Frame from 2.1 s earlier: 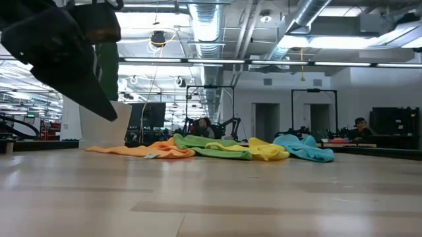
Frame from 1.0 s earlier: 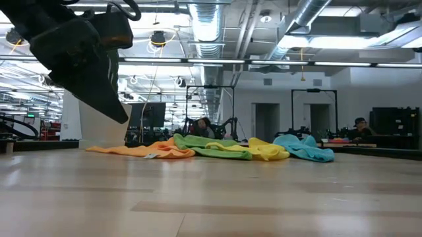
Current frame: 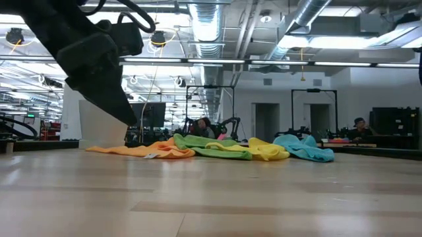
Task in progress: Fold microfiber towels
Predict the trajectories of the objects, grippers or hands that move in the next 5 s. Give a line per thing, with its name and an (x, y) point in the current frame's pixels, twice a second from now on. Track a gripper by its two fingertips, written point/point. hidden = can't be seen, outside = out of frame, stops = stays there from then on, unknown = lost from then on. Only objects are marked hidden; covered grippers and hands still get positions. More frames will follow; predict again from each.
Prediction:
robot's left gripper: (133, 125)/(134, 125) (131, 119)/(132, 118) (147, 32)/(148, 26) (137, 38)/(137, 32) (135, 44)/(136, 40) (137, 51)/(138, 48) (134, 55)/(135, 52) stops
robot's right gripper: outside outside (348, 72)/(360, 69) (288, 107)/(294, 103) (298, 126)/(296, 125) (292, 140)/(289, 139) (287, 142)/(284, 141) (287, 141)/(285, 141) (288, 142)/(284, 140) (287, 141)/(285, 141) (285, 133)/(285, 133)

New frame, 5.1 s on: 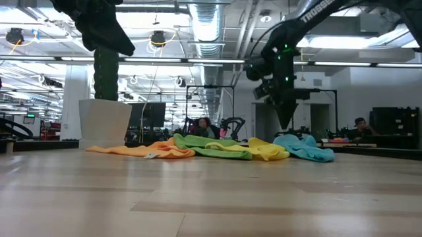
robot's right gripper: (284, 128)/(283, 128) (296, 130)/(284, 129) (297, 138)/(284, 136) (290, 144)/(279, 141) (289, 144)/(281, 142) (289, 142)/(288, 142) (296, 141)/(282, 140) (313, 149)/(298, 150) (305, 148)/(290, 148) (313, 150)/(302, 151) (308, 142)/(307, 142)

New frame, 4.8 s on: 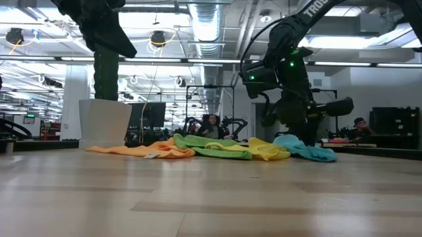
blue microfiber towel: (305, 149) (295, 143) (276, 138) (255, 131) (250, 129) (247, 127) (238, 120) (230, 122) (197, 131) (165, 141) (155, 145)
robot's left gripper: (134, 56)/(135, 54) (155, 53)/(156, 46) (192, 94)/(194, 85) (226, 108)/(231, 99) (221, 121)/(226, 114) (220, 123)/(225, 118) (220, 124)/(224, 120) (219, 126)/(219, 126) (130, 181)/(130, 181) (34, 183)/(34, 183) (44, 160)/(44, 160)
robot's right gripper: (313, 149)/(311, 149) (284, 127)/(284, 127) (251, 120)/(250, 120) (230, 101)/(230, 101) (228, 100)/(227, 99) (223, 94)/(222, 93) (214, 79)/(213, 79) (218, 80)/(217, 80) (218, 97)/(214, 96) (183, 96)/(176, 91) (171, 148)/(162, 140)

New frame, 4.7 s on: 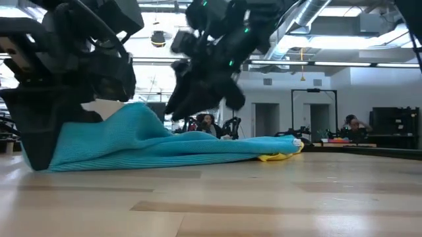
blue microfiber towel: (152, 145) (157, 144) (162, 144) (167, 142) (174, 137) (181, 132) (185, 138) (188, 151) (189, 141) (191, 131) (193, 122)
robot's left gripper: (33, 174)/(33, 174) (50, 156)/(50, 156) (50, 156)/(50, 156) (44, 156)/(44, 156) (44, 156)/(44, 156) (56, 154)/(56, 154) (70, 150)/(70, 150) (68, 150)/(68, 150) (70, 150)/(70, 150) (72, 149)/(72, 150) (76, 101)/(76, 101)
robot's right gripper: (172, 122)/(164, 114) (176, 145)/(171, 141) (176, 92)/(174, 91) (161, 133)/(148, 122) (162, 152)/(148, 141) (180, 113)/(178, 112) (247, 130)/(242, 130) (254, 126)/(245, 125) (244, 158)/(235, 151) (251, 177)/(247, 170) (250, 73)/(250, 73)

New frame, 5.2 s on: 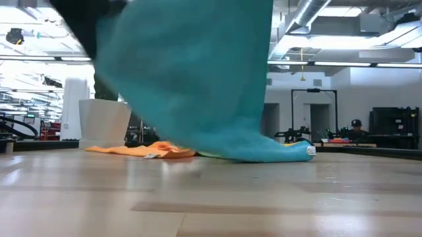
blue microfiber towel: (195, 79) (226, 69) (208, 65) (197, 83) (185, 102) (173, 120) (174, 129) (176, 136) (177, 137) (180, 148) (181, 155)
robot's left gripper: (91, 54)/(91, 54) outside (155, 10)/(155, 10) (104, 13)/(104, 13) outside (79, 88)/(79, 88) (97, 98)/(97, 98) (117, 104)/(117, 104) (122, 103)/(122, 103) (127, 108)/(123, 109) (127, 112)/(123, 113)
robot's right gripper: outside outside outside (292, 6)/(292, 6) (333, 12)/(332, 14) (276, 78)/(276, 78) (262, 103)/(263, 102) (264, 117)/(264, 116) (261, 120)/(262, 119) (259, 123)/(260, 122) (257, 122)/(260, 120)

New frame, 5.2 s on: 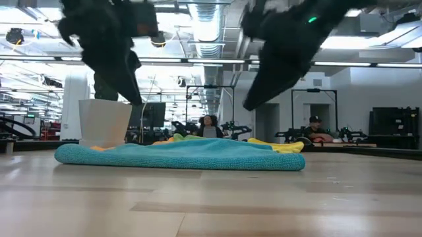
robot's left gripper: (137, 105)/(132, 103) (100, 141)/(100, 141) (68, 153)/(68, 153) (60, 140)/(60, 140) (89, 138)/(89, 138) (57, 158)/(57, 158) (96, 146)/(96, 146) (82, 171)/(82, 171) (83, 171)/(83, 171) (80, 166)/(80, 166) (77, 160)/(77, 160)
robot's right gripper: (245, 108)/(248, 109) (256, 127)/(256, 127) (258, 170)/(259, 170) (256, 133)/(256, 133) (258, 168)/(258, 168) (262, 163)/(262, 163) (258, 154)/(259, 154) (263, 148)/(263, 148) (287, 169)/(286, 168) (294, 163)/(294, 163) (295, 136)/(295, 136)

